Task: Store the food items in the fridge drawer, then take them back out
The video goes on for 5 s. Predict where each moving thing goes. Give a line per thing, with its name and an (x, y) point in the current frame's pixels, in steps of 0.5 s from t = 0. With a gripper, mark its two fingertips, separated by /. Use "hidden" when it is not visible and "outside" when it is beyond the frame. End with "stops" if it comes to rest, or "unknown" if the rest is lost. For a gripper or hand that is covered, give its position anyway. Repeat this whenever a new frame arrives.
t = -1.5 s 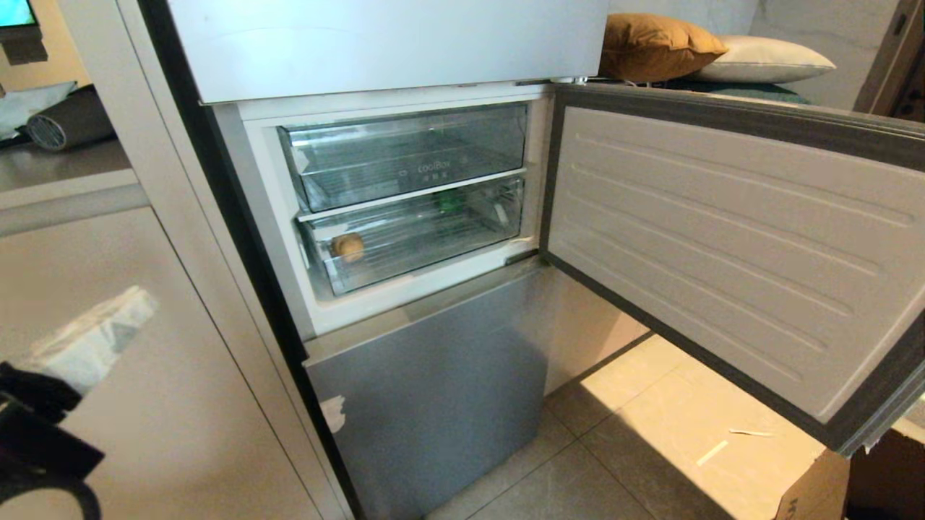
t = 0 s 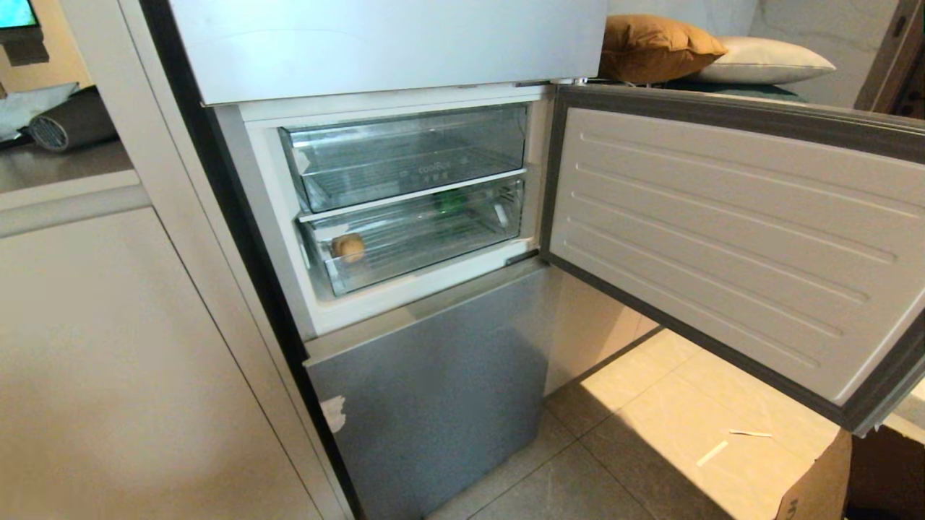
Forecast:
grey fridge door with white lining: (730, 238) (748, 233) (766, 227) (787, 225) (789, 230) (803, 239) (845, 247) (886, 256) stops
clear plastic fridge drawer: (415, 233) (441, 232) (468, 231) (502, 231) (502, 235) (504, 249) (585, 256) (664, 262) (672, 263) stops
tan potato: (347, 247) (371, 249) (395, 251) (431, 251) (429, 257) (424, 271) (494, 271) (563, 273) (571, 273) stops
green bell pepper: (451, 201) (468, 201) (486, 202) (511, 204) (509, 208) (510, 216) (583, 222) (655, 228) (663, 228) stops
robot's right gripper: outside outside outside outside outside outside outside outside outside outside (747, 398)/(780, 388)

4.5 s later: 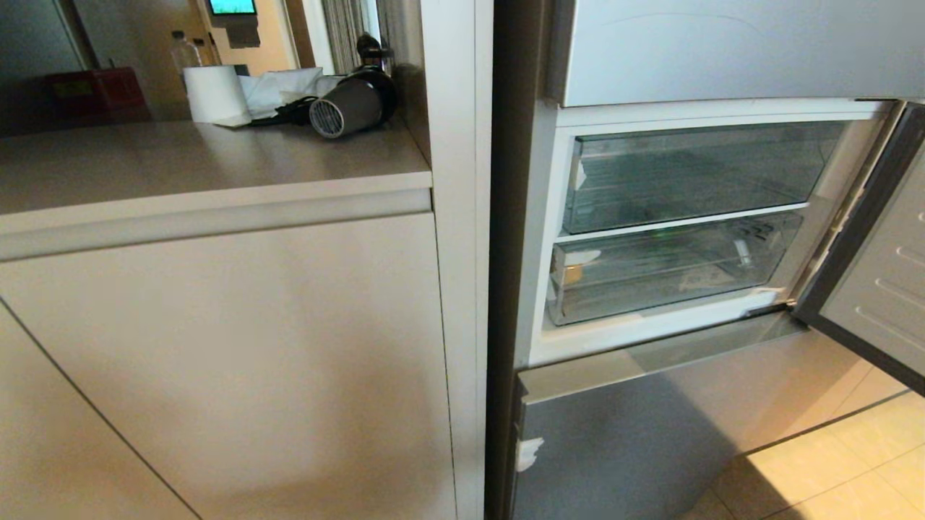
robot's right gripper: outside (737, 394)/(771, 384) (644, 347)/(690, 325) (605, 313)/(660, 292) (581, 296)/(637, 281) (571, 286)/(626, 272) (573, 280)/(631, 270) (567, 277)/(626, 266) stops

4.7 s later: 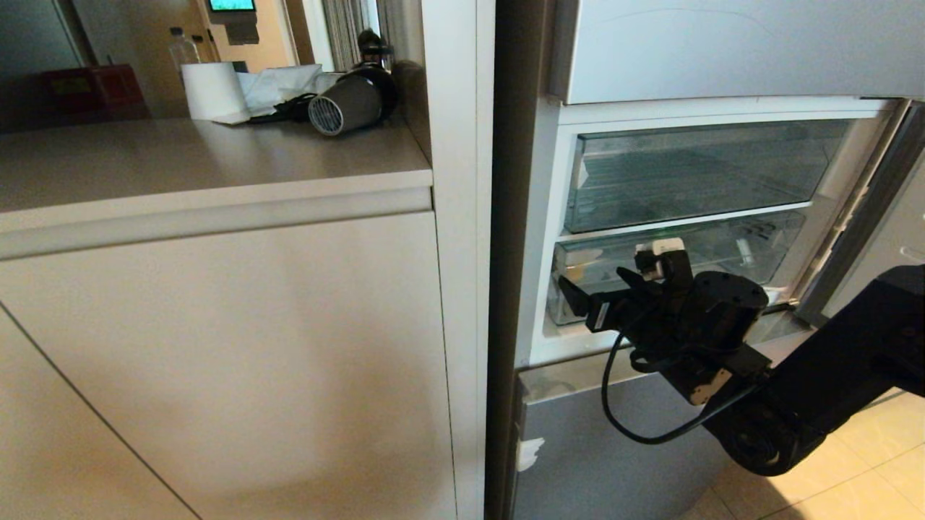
robot's right gripper: (564, 276)/(622, 266) (561, 275)/(620, 266) (558, 275)/(616, 266) (551, 276)/(609, 266) (550, 278)/(608, 267) (552, 278)/(609, 268) (555, 279)/(613, 269) (557, 279)/(615, 269) (573, 274)/(599, 269) (581, 276)/(582, 276) (570, 280)/(596, 275)

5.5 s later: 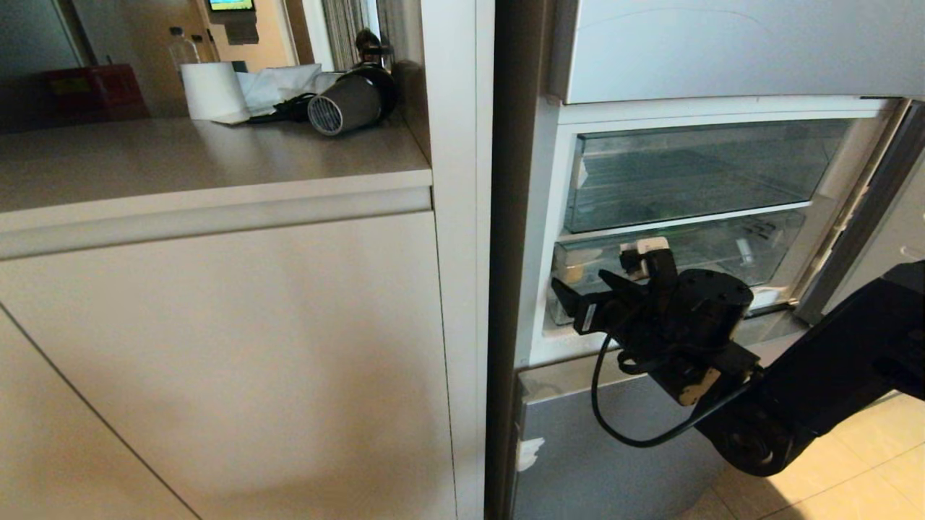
clear plastic fridge drawer: (672, 263) (672, 263) (672, 263) (672, 263) (675, 266) (682, 273) (691, 283) (698, 289) stops
tan potato: (571, 273) (571, 273) (571, 273) (571, 273) (572, 275) (577, 282) (586, 292) (593, 299) stops
green bell pepper: (663, 228) (663, 228) (663, 228) (663, 228) (669, 228) (681, 232) (696, 239) (704, 244) stops
robot's right gripper: (555, 277)/(602, 269) (548, 273)/(601, 264) (552, 273)/(593, 265) (570, 269)/(572, 269) (573, 272)/(575, 271) (582, 290)/(585, 290) (595, 317)/(598, 316) (601, 330)/(609, 328) (593, 352)/(639, 337) (640, 368)/(705, 347) (756, 313)/(767, 311)

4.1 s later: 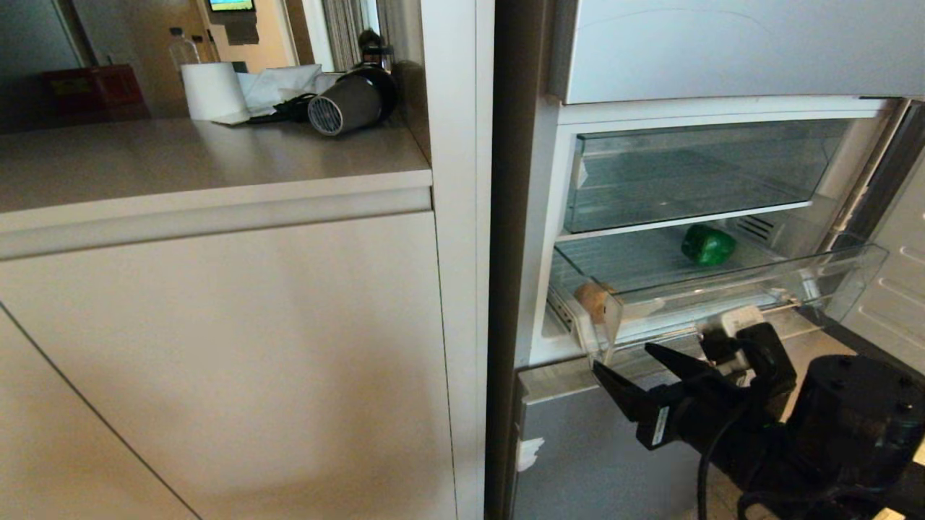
clear plastic fridge drawer: (701, 292) (701, 292) (701, 292) (701, 292) (701, 292) (703, 295) (716, 313) (729, 330) (736, 339) stops
tan potato: (597, 302) (597, 302) (597, 302) (597, 302) (597, 302) (601, 307) (623, 331) (645, 356) (655, 367) (662, 373) (662, 373)
green bell pepper: (708, 246) (708, 246) (708, 246) (708, 246) (708, 246) (713, 248) (735, 261) (757, 273) (769, 280) stops
robot's right gripper: (600, 361)/(652, 343) (667, 362)/(726, 344) (774, 290)/(776, 290) (729, 278)/(731, 278) (703, 255)/(705, 255) (696, 264)/(698, 264) (706, 291)/(708, 290) (737, 308)/(738, 308) (759, 328)/(761, 328) (789, 347)/(791, 347) (808, 348)/(810, 348)

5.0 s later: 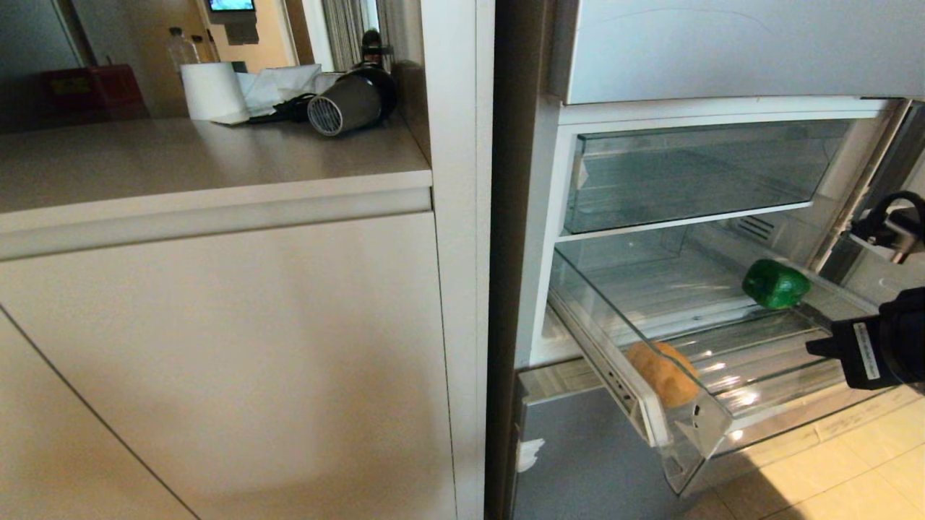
grey fridge door with white lining: (896, 257) (896, 257) (896, 257) (896, 257) (896, 257) (895, 261) (888, 281) (880, 306) (873, 332) (868, 351) (864, 365)
clear plastic fridge drawer: (740, 344) (740, 344) (740, 344) (740, 344) (740, 344) (739, 347) (732, 363) (724, 384) (717, 403) (711, 416) (707, 425)
tan potato: (662, 373) (662, 373) (662, 373) (662, 373) (662, 373) (660, 376) (653, 392) (643, 412) (634, 432) (629, 445) (625, 454)
green bell pepper: (775, 283) (775, 283) (775, 283) (775, 283) (775, 283) (773, 286) (764, 302) (752, 322) (741, 341) (734, 354) (729, 363)
robot's right gripper: (808, 348)/(810, 348) (789, 265)/(791, 265) outside outside outside outside stops

